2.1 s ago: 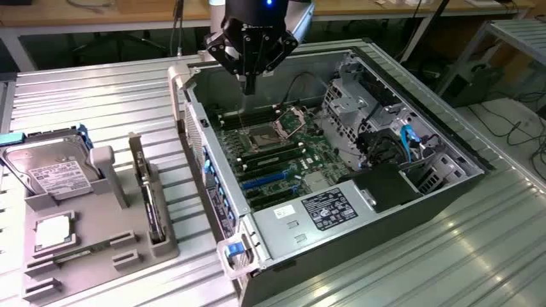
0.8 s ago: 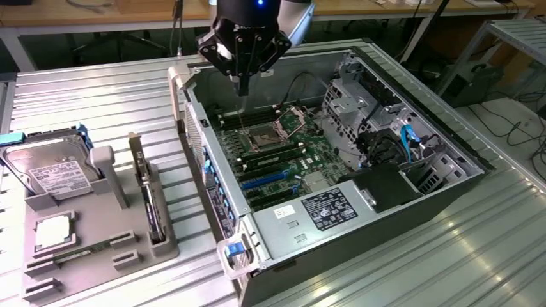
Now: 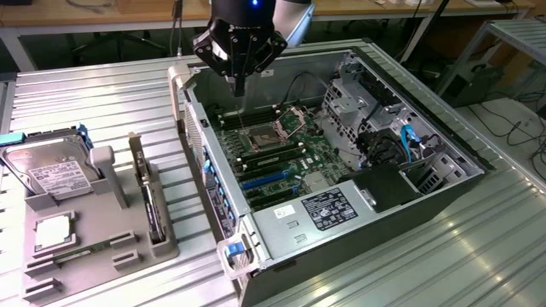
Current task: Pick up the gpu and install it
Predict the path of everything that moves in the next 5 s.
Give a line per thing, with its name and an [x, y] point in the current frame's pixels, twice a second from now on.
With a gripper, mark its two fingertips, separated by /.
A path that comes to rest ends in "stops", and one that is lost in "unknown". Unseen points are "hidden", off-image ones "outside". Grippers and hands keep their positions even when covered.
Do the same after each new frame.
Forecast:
gripper: [238, 93]/[237, 93] [235, 93]/[235, 93] [231, 94]/[231, 94] [228, 94]/[228, 94] [225, 95]/[225, 95] [222, 95]/[222, 96] [219, 96]/[219, 96] [216, 97]/[216, 97] [213, 97]/[213, 97] [210, 98]/[210, 98] [207, 98]/[207, 98]

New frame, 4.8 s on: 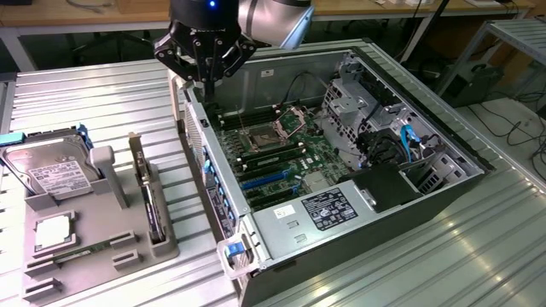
gripper: [208, 98]/[208, 98] [205, 98]/[205, 99] [202, 99]/[201, 99] [198, 100]/[198, 100] [193, 101]/[193, 101] [189, 102]/[189, 102] [185, 102]/[184, 102] [180, 103]/[180, 103] [173, 105]/[173, 105] [165, 107]/[165, 107] [160, 109]/[159, 109]

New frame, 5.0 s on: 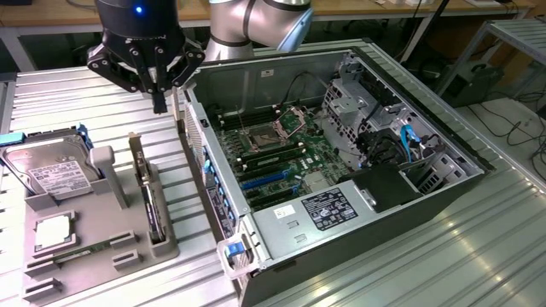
gripper: [160, 109]/[159, 109] [154, 111]/[154, 111] [148, 113]/[148, 113] [143, 114]/[142, 114] [138, 115]/[138, 115] [131, 118]/[130, 118] [128, 124]/[127, 124] [127, 125]/[127, 125] [127, 125]/[127, 125] [128, 125]/[126, 125] [135, 123]/[119, 127]

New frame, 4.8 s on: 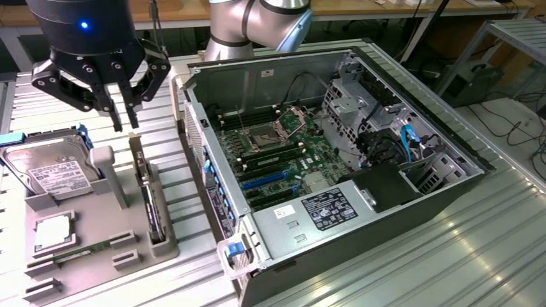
gripper: [133, 124]/[121, 126] [140, 122]/[113, 127] [147, 119]/[105, 127] [149, 120]/[103, 129] [151, 126]/[104, 136] [151, 127]/[105, 137] [151, 128]/[105, 138] [152, 129]/[106, 139] [152, 131]/[106, 141] [153, 134]/[108, 144] [154, 137]/[109, 147]

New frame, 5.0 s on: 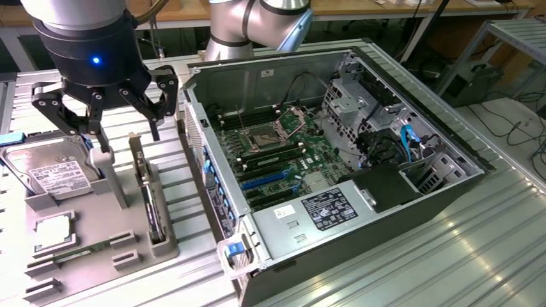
gripper: [154, 137]/[109, 147] [154, 139]/[110, 149] [155, 142]/[111, 152] [156, 146]/[112, 156] [156, 147]/[113, 158] [157, 149]/[113, 159] [157, 150]/[114, 160] [157, 151]/[114, 162] [157, 152]/[115, 163] [158, 155]/[116, 166] [159, 158]/[117, 168]

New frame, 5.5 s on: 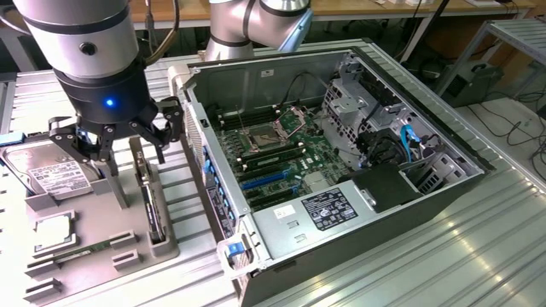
gripper: [160, 161]/[118, 171] [161, 167]/[120, 178] [163, 173]/[122, 185] [164, 178]/[124, 190] [164, 180]/[124, 192] [164, 185]/[126, 196] [165, 188]/[127, 199] [165, 190]/[127, 201] [165, 192]/[128, 203] stops

